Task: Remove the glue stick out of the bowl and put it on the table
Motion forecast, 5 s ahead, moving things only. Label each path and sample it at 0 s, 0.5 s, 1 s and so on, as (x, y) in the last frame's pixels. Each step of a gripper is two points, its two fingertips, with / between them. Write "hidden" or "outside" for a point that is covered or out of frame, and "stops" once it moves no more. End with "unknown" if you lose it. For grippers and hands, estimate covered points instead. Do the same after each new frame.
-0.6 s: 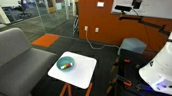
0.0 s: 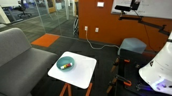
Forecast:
gripper: (131, 7)/(133, 10) (98, 30)/(99, 37) (80, 45)/(83, 53) (72, 47)/(74, 54) (71, 48)/(73, 55) (68, 56)/(71, 63) (65, 59)/(68, 65) (65, 61)/(67, 67) (65, 64)/(67, 68) (65, 65)/(66, 67) (65, 64)/(65, 66)

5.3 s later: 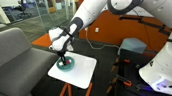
glue stick: (65, 63) (69, 62) (75, 63) (79, 67) (79, 71) (78, 73) stops
gripper: (64, 63)/(65, 65) (68, 61)/(69, 63) (74, 63)/(76, 64) (79, 66)/(81, 68) (78, 71)/(80, 72) (78, 73)/(80, 75) (78, 73)/(80, 74) (76, 71)/(81, 75) (76, 70)/(82, 75) (78, 70)/(84, 75) (77, 64)/(84, 70)

